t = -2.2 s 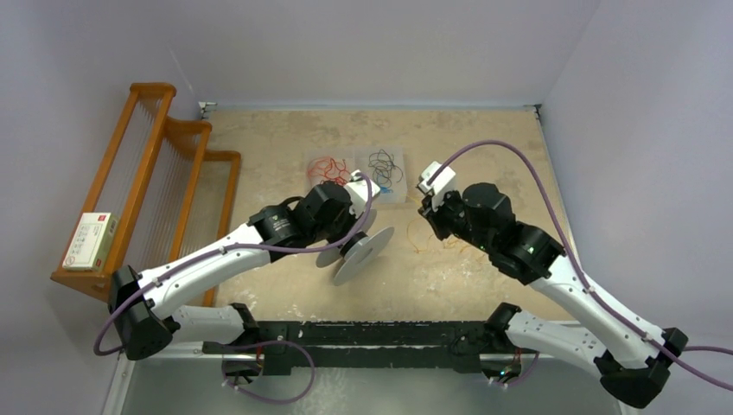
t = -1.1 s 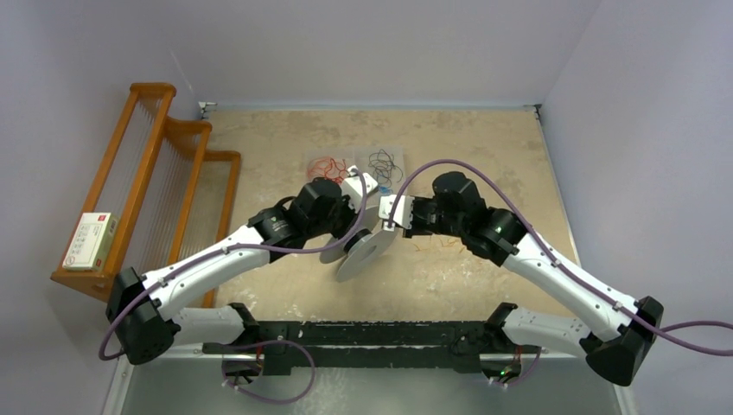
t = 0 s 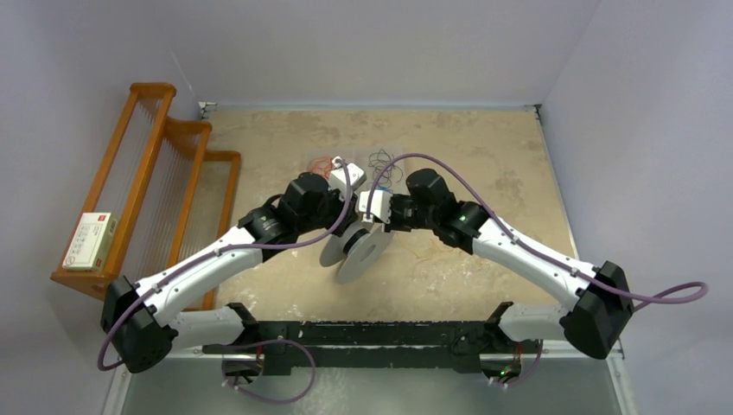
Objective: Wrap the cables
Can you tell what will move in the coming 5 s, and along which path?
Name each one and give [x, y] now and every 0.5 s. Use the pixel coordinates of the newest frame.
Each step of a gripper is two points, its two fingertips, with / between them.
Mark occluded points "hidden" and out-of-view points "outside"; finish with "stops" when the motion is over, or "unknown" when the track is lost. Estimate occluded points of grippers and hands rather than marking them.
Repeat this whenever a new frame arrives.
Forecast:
grey spool: [354, 246] [352, 249] [351, 251] [351, 254] [351, 257] [339, 239] [327, 226] [327, 227] [335, 226] stops
thin yellow cable: [419, 242] [414, 238] [411, 236] [408, 238] [402, 237] [389, 237] [371, 238] [363, 244] [365, 247] stops
robot's left gripper: [353, 213]/[358, 217] [354, 213]/[358, 216] [358, 217]/[359, 218] [358, 217]/[359, 219] [357, 224]/[358, 225] [343, 204]/[344, 205] [314, 187]/[315, 188] [316, 187]/[318, 189] [325, 185]/[326, 186] stops
robot's right gripper: [379, 213]/[379, 213] [374, 211]/[374, 211] [367, 210]/[367, 210] [367, 211]/[367, 211] [386, 223]/[387, 219] [403, 225]/[409, 214] [391, 233]/[397, 222] [371, 246]/[375, 233] [360, 248]/[365, 235] [360, 255]/[368, 239] [354, 247]/[361, 231]

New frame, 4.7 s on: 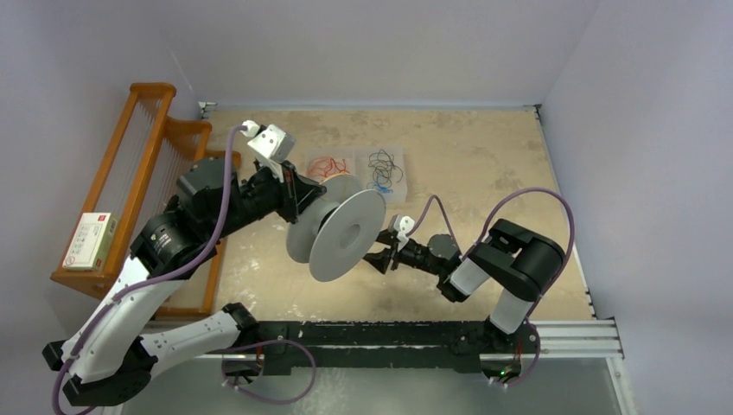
grey spool: [336, 227] [336, 227] [339, 214] [341, 193] [338, 185] [333, 195] [334, 217] [340, 237] [341, 252] [345, 258] [353, 245]
thin yellow cable: [366, 249] [366, 253] [359, 266] [348, 280] [340, 303] [336, 303] [348, 286] [376, 281] [398, 267] [404, 262] [403, 274]
robot's left gripper: [324, 186]/[325, 187] [323, 186]/[325, 187] [323, 174]/[325, 175] [321, 153]/[323, 154] [316, 150]/[318, 150] [320, 154]/[322, 154] [331, 176]/[333, 177] [350, 198]/[352, 199] [355, 217]/[356, 218] [356, 226]/[357, 228] [348, 205]/[349, 207]
robot's right gripper: [358, 253]/[366, 236] [354, 243]/[357, 234] [355, 257]/[355, 257] [342, 270]/[342, 270] [323, 298]/[323, 298] [316, 299]/[316, 299] [337, 262]/[337, 262] [372, 241]/[372, 241] [400, 221]/[400, 221] [428, 225]/[428, 225] [413, 241]/[413, 241]

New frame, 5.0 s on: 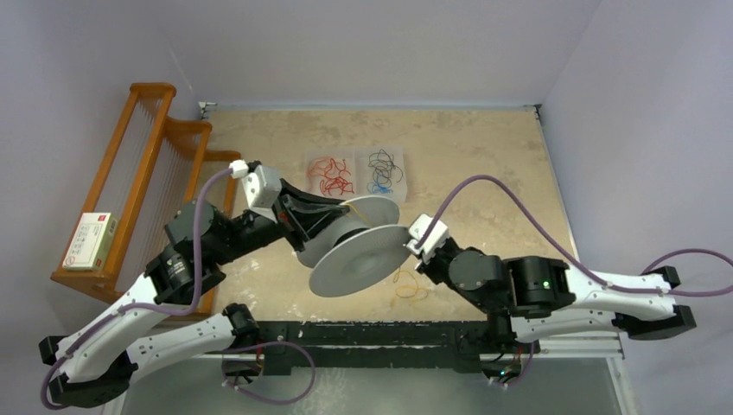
grey spool: [354, 244] [345, 214] [340, 204] [336, 194] [334, 184] [329, 169] [328, 164] stops
thin yellow cable: [403, 275] [377, 272] [361, 264] [345, 255] [346, 241] [353, 218] [360, 208] [365, 204] [363, 206] [361, 208] [346, 224]
robot's left gripper: [347, 202]/[348, 204] [320, 164]/[322, 166] [316, 150]/[317, 151] [314, 148]/[316, 149] [311, 143]/[313, 143] [300, 129]/[302, 129] [297, 120]/[299, 120] stops
robot's right gripper: [411, 241]/[411, 241] [379, 248]/[379, 248] [354, 247]/[354, 247] [345, 248]/[345, 248] [340, 264]/[347, 255] [352, 258]/[372, 239] [370, 243]/[397, 217] [362, 233]/[385, 205] [345, 226]/[363, 201] [354, 224]/[358, 218] [354, 231]/[354, 231]

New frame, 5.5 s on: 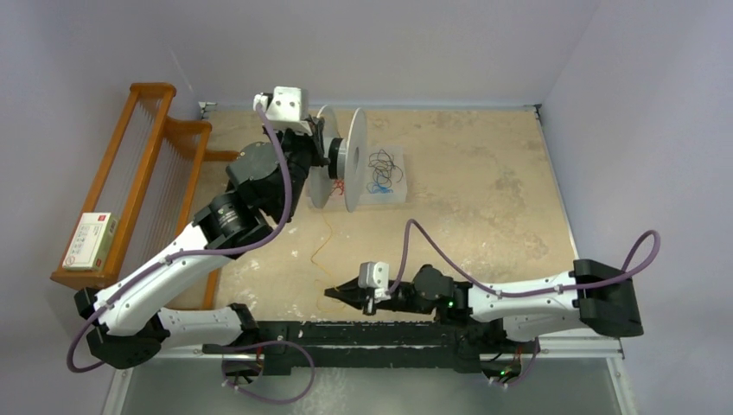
grey spool: [338, 158] [335, 171] [332, 201] [335, 228] [340, 254] [335, 265] [338, 263] [344, 255] [355, 237] [362, 208] [353, 196]
thin yellow cable: [324, 246] [323, 304] [330, 280] [358, 272] [380, 264] [409, 262] [412, 270] [405, 279] [391, 285] [365, 257] [345, 229]
robot's left gripper: [319, 116]/[322, 116] [319, 127]/[321, 127] [324, 158]/[326, 158] [335, 188]/[337, 189] [352, 214]/[354, 216] [348, 229]/[349, 231] [334, 235]/[335, 237] [330, 214]/[330, 216] [331, 188]/[332, 190] [348, 155]/[350, 156] [335, 150]/[337, 150]
robot's right gripper: [324, 293]/[324, 293] [311, 333]/[311, 333] [323, 318]/[323, 318] [365, 283]/[365, 283] [396, 257]/[396, 257] [424, 241]/[424, 241] [424, 260]/[424, 260] [412, 271]/[412, 271] [394, 283]/[394, 283] [364, 261]/[364, 261] [335, 250]/[335, 250]

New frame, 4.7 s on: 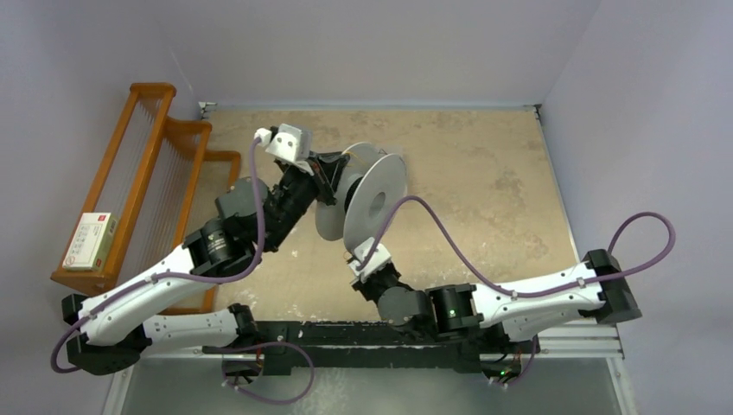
grey spool: [361, 197] [348, 195] [346, 206] [344, 217] [340, 212] [332, 184] [331, 162] [334, 160] [342, 166] [346, 169] [348, 171]
thin yellow cable: [355, 241] [340, 223] [344, 218] [348, 213] [344, 208] [341, 193] [352, 196] [366, 217] [366, 204] [364, 217] [362, 219]
robot's left gripper: [344, 151]/[346, 152] [336, 152]/[338, 153] [336, 160]/[338, 160] [344, 177]/[346, 178] [338, 174]/[340, 175] [316, 137]/[318, 138] [310, 116]/[312, 117] [313, 110]/[315, 111] [326, 115]/[329, 116] [328, 117]/[330, 118] [331, 119]/[333, 120]
robot's right gripper: [352, 255]/[352, 255] [327, 244]/[328, 244] [330, 233]/[331, 233] [350, 205]/[352, 203] [362, 219]/[375, 209] [368, 240]/[392, 221] [371, 234]/[394, 207] [364, 248]/[377, 216] [361, 259]/[368, 228] [362, 244]/[373, 216] [363, 240]/[368, 227]

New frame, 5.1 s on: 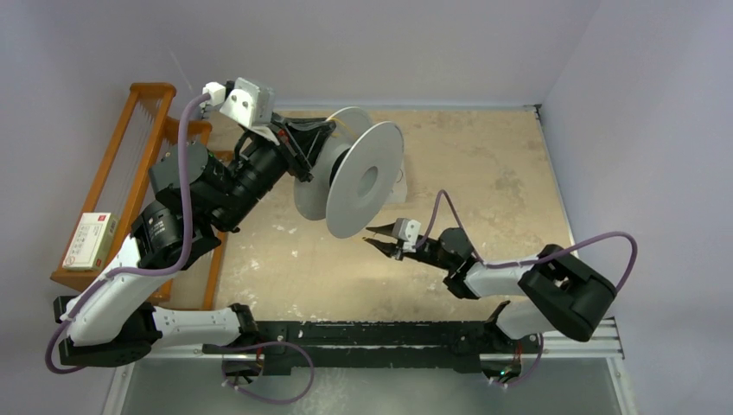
grey spool: [348, 172] [349, 169] [352, 164] [360, 159] [356, 163] [341, 174] [340, 191] [339, 208] [337, 236] [331, 256] [325, 265]
thin yellow cable: [362, 218] [356, 227] [350, 235] [345, 244] [338, 262] [345, 258] [361, 242] [377, 225] [390, 222] [401, 219] [397, 225]
robot's left gripper: [331, 119]/[333, 120] [330, 119]/[332, 120] [338, 117]/[340, 118] [349, 119]/[352, 119] [354, 126]/[356, 127] [337, 140]/[338, 140] [332, 158]/[334, 159] [335, 177]/[337, 178] [346, 199]/[347, 200] [337, 220]/[338, 222] [332, 230]/[333, 232]
robot's right gripper: [362, 236]/[365, 228] [361, 234]/[361, 234] [346, 272]/[346, 272] [342, 303]/[342, 303] [332, 319]/[332, 319] [340, 320]/[340, 320] [371, 256]/[371, 256] [413, 213]/[413, 213] [435, 197]/[435, 197] [454, 190]/[454, 190] [422, 202]/[422, 202]

